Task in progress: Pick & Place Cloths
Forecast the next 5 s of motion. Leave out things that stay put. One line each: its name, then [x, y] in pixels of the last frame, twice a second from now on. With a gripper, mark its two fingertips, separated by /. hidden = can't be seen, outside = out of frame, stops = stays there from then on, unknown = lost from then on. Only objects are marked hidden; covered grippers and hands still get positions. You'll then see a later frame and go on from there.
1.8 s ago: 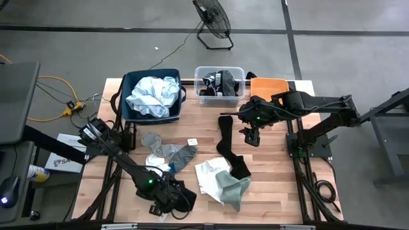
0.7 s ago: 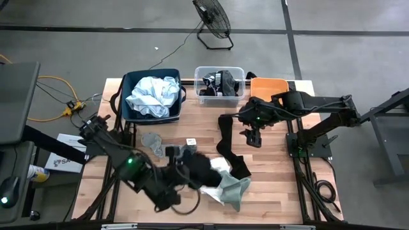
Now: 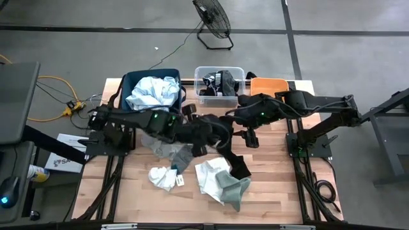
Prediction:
black garment: [216, 130] [221, 120] [223, 109] [223, 105] [221, 103] [215, 101] [216, 85] [218, 74] [217, 78] [217, 80] [216, 81]
robot's left gripper: [208, 128]/[208, 128] [211, 116]/[211, 116] [223, 111]/[223, 111] [223, 103]/[223, 103] [224, 102]/[224, 102] [204, 85]/[206, 98] [178, 80]/[182, 96] [176, 81]/[180, 98] [174, 83]/[177, 99] stops
robot's right gripper: [231, 134]/[229, 123] [225, 128]/[224, 115] [217, 124]/[219, 105] [215, 122]/[217, 108] [212, 113]/[212, 112] [217, 104]/[217, 104] [221, 76]/[221, 76] [218, 75]/[218, 75] [213, 78]/[213, 78] [217, 86]/[217, 86] [210, 86]/[215, 86]

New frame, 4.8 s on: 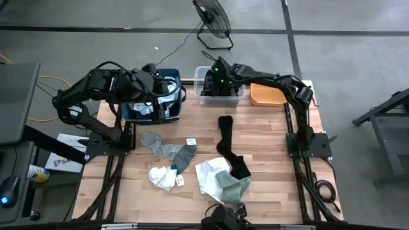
robot's right gripper: [214, 86]/[216, 86] [204, 84]/[211, 85] [211, 75]/[219, 76] [221, 72]/[229, 72] [217, 83]/[225, 82] [210, 95]/[219, 92] [217, 83]/[226, 82] [214, 90]/[223, 89] [214, 88]/[222, 87] [213, 80]/[221, 78] [208, 65]/[216, 64]

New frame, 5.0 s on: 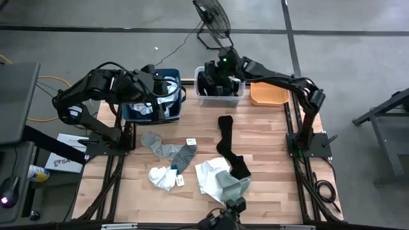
robot's right gripper: [208, 65]/[216, 64] [209, 86]/[217, 85] [208, 80]/[216, 79] [215, 84]/[223, 82] [232, 114]/[237, 106] [232, 138]/[233, 128] [231, 143]/[232, 134] [225, 144]/[227, 135] [224, 146]/[226, 138] [226, 145]/[226, 145] [237, 137]/[237, 137]

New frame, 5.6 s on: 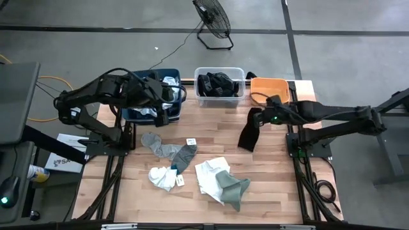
long black sock: [251, 130] [259, 101] [267, 84] [268, 85] [269, 86] [268, 90] [266, 93] stops
robot's left gripper: [174, 92]/[177, 107] [176, 101]/[179, 115] [172, 109]/[174, 121] [164, 108]/[164, 120] [161, 109]/[161, 121] [161, 110]/[161, 122] [162, 113]/[161, 125] [162, 115]/[161, 127] stops
robot's right gripper: [259, 114]/[259, 114] [267, 91]/[267, 91] [277, 69]/[277, 69] [279, 66]/[279, 66] [279, 68]/[279, 68] [272, 81]/[272, 81] [271, 88]/[271, 88] [269, 84]/[269, 84] [263, 88]/[270, 90] [262, 85]/[272, 87] [243, 111]/[252, 110]

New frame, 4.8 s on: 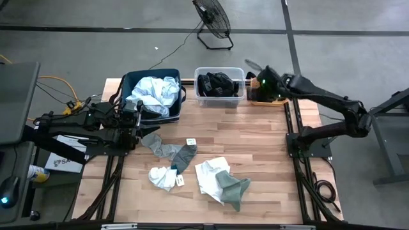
grey-green cloth: [233, 189] [233, 189] [233, 189] [232, 189] [232, 188] [232, 185] [238, 166] [251, 120] [261, 104] [269, 91] [267, 92]
robot's left gripper: [162, 116]/[161, 127] [162, 116]/[161, 128] [163, 119]/[161, 130] [159, 127]/[155, 140] [155, 135]/[148, 147] [155, 137]/[149, 148] [155, 137]/[149, 148] [156, 133]/[151, 144] stops
robot's right gripper: [250, 97]/[260, 97] [240, 136]/[248, 132] [242, 177]/[246, 167] [236, 194]/[239, 184] [235, 192]/[239, 184] [237, 192]/[237, 191] [239, 172]/[239, 172] [255, 120]/[255, 120] [277, 95]/[277, 95] [277, 86]/[277, 86] [265, 91]/[265, 91]

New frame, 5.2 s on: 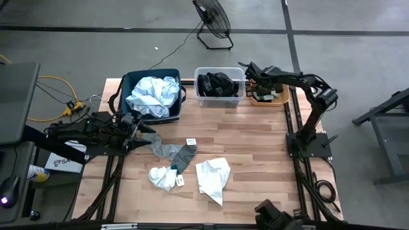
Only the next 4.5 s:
flat white cloth: [213, 178] [213, 178] [213, 178] [213, 178] [213, 178] [213, 178] [212, 178] [211, 178] [211, 172] [209, 144]
robot's right gripper: [263, 94]/[263, 94] [262, 92]/[267, 91] [252, 95]/[260, 95] [243, 113]/[251, 111] [229, 152]/[233, 145] [216, 178]/[218, 169] [213, 174]/[215, 164] [215, 175]/[216, 171] [216, 168]/[216, 167] [213, 141]/[213, 140]

